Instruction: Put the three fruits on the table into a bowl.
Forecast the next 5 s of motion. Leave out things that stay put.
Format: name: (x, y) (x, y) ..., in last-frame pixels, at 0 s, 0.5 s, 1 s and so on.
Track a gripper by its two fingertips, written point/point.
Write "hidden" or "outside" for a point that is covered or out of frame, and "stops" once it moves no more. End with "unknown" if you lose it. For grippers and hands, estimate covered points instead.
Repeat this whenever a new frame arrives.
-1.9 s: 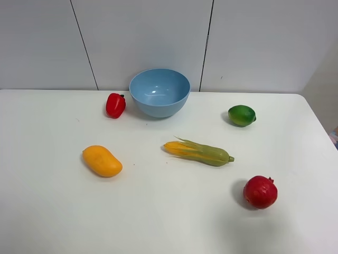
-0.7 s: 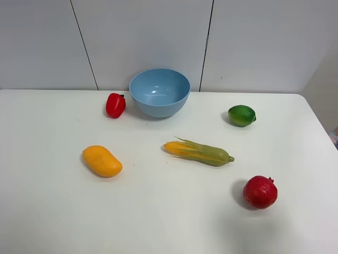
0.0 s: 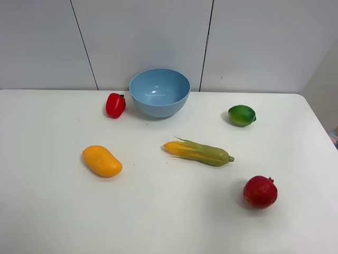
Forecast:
red pomegranate: (260, 192) (260, 192) (260, 192) (260, 192) (260, 192) (260, 192) (246, 154) (226, 100) (206, 68) (184, 81) (162, 95)
right gripper: outside outside (256, 175)/(308, 189) (255, 188)/(305, 203) (249, 190)/(297, 205) (241, 192)/(286, 206) (228, 158)/(265, 167) (212, 108)/(241, 112) (196, 76)/(219, 74) (180, 82)/(202, 75) (164, 88)/(185, 75)

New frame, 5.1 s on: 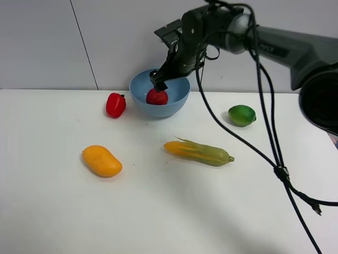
green lime: (242, 115) (242, 115) (242, 115) (242, 115) (242, 115) (242, 115) (242, 114) (235, 92) (190, 57) (168, 78) (171, 92)
right gripper: (161, 90)/(181, 75) (196, 102)/(212, 89) (244, 116)/(259, 105) (251, 114)/(266, 107) (241, 127)/(253, 122) (238, 126)/(251, 123) (232, 128)/(244, 126) (224, 101)/(235, 99) (179, 69)/(192, 68) (157, 87)/(171, 82) (158, 90)/(181, 76)

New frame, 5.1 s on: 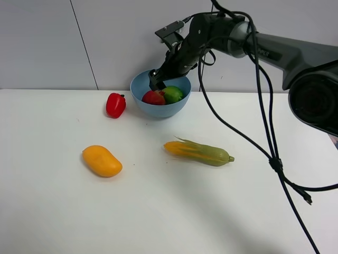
right gripper: (158, 91)/(183, 75) (157, 86)/(189, 70) (237, 70)/(279, 59) outside outside outside outside outside outside outside outside

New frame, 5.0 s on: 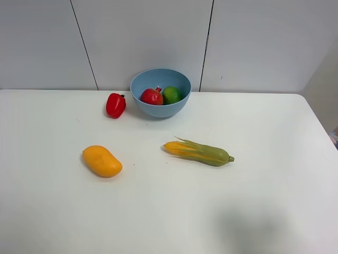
orange-yellow mango: (102, 161) (102, 161) (102, 161) (102, 161) (102, 161) (102, 161) (102, 161) (102, 161) (98, 162) (108, 120) (128, 55)
left gripper: outside (29, 131)/(0, 151) (58, 126)/(18, 146) (91, 127)/(48, 148) (113, 132)/(76, 157) (117, 142)/(82, 167) (117, 153)/(83, 178) (118, 157)/(88, 181) (114, 163)/(88, 180) (121, 121)/(108, 136) (139, 58)/(140, 76)

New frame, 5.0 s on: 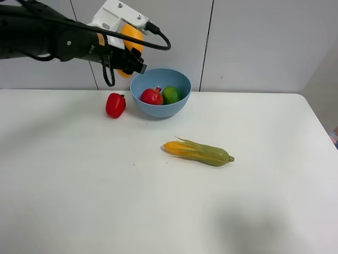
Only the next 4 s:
orange-yellow mango: (130, 50) (154, 59) (153, 69) (152, 79) (151, 86) stops
left gripper: (140, 53)/(143, 71) (163, 60)/(166, 74) (146, 45)/(149, 59) (130, 30)/(132, 44) (117, 19)/(119, 33) outside outside outside outside

